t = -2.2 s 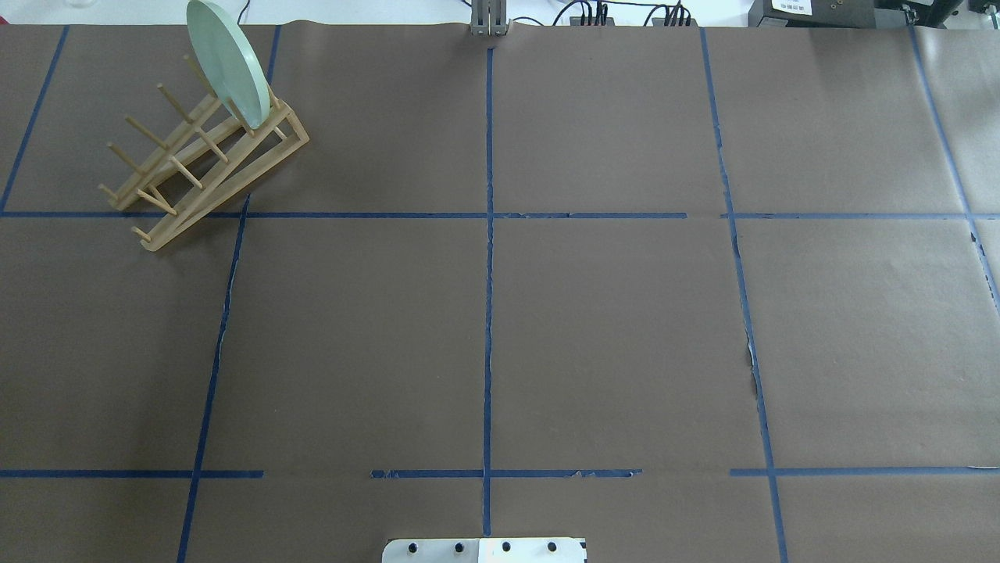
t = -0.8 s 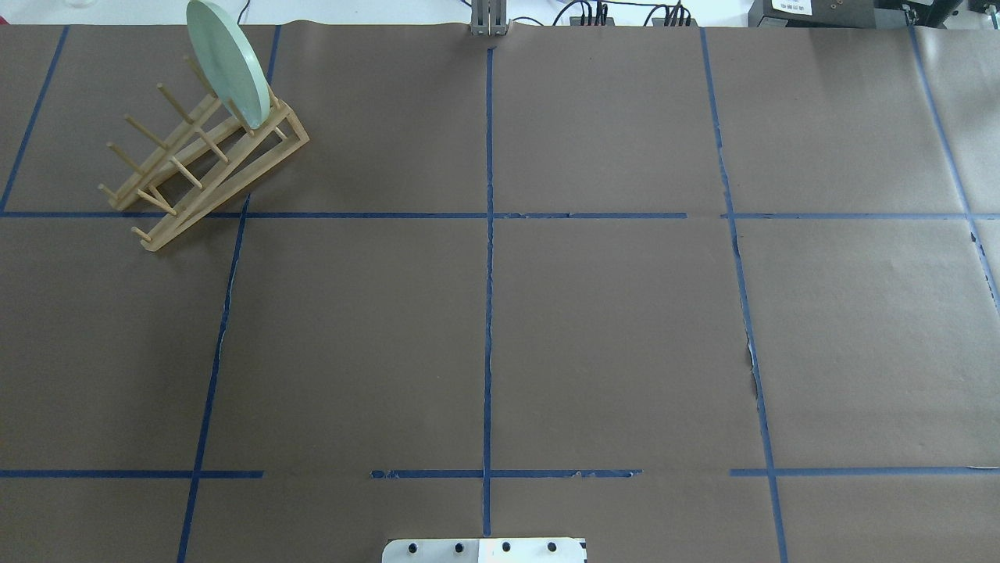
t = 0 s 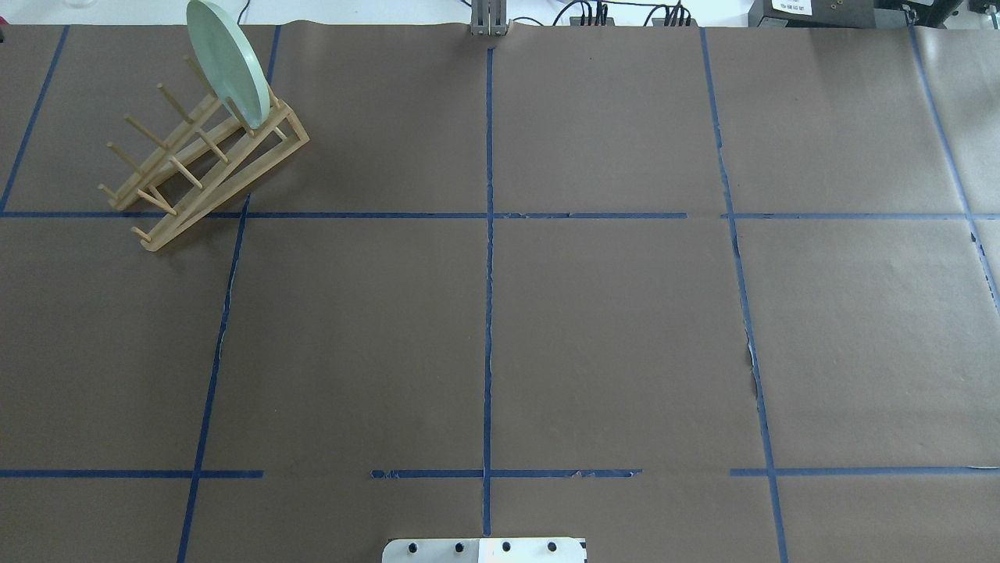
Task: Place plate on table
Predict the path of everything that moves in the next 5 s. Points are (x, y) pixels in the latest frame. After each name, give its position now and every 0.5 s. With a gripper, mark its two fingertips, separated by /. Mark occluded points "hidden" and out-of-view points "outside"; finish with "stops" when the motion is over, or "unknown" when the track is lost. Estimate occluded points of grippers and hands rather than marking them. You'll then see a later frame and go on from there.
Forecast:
pale green plate: (228, 63) (228, 63) (228, 63) (228, 63) (228, 63) (228, 63) (226, 49) (227, 16) (268, 47) (323, 178) (334, 277)
black robot gripper: outside outside (208, 64)/(219, 3) (212, 59)/(223, 2) (213, 37)/(216, 0) (215, 23)/(215, 3) (217, 17)/(216, 8) outside outside (349, 123)/(357, 117) (379, 240)/(386, 235)

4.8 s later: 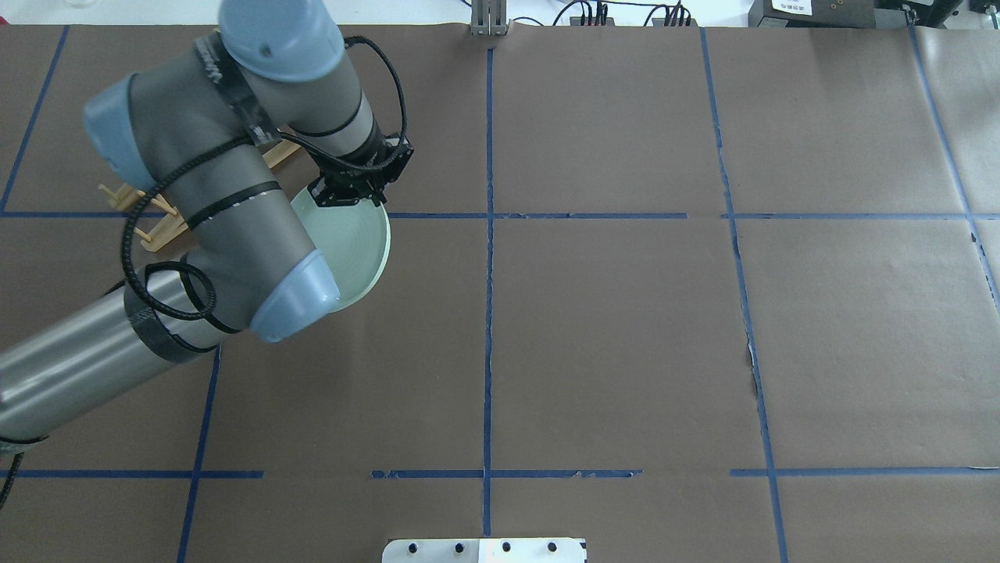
pale green plate: (336, 246) (333, 309) (337, 325) stops
black robot gripper: (375, 205)/(383, 199) (384, 277)/(389, 272) (388, 295)/(393, 289) (356, 251)/(364, 238) (281, 138)/(289, 125) outside outside outside outside outside outside

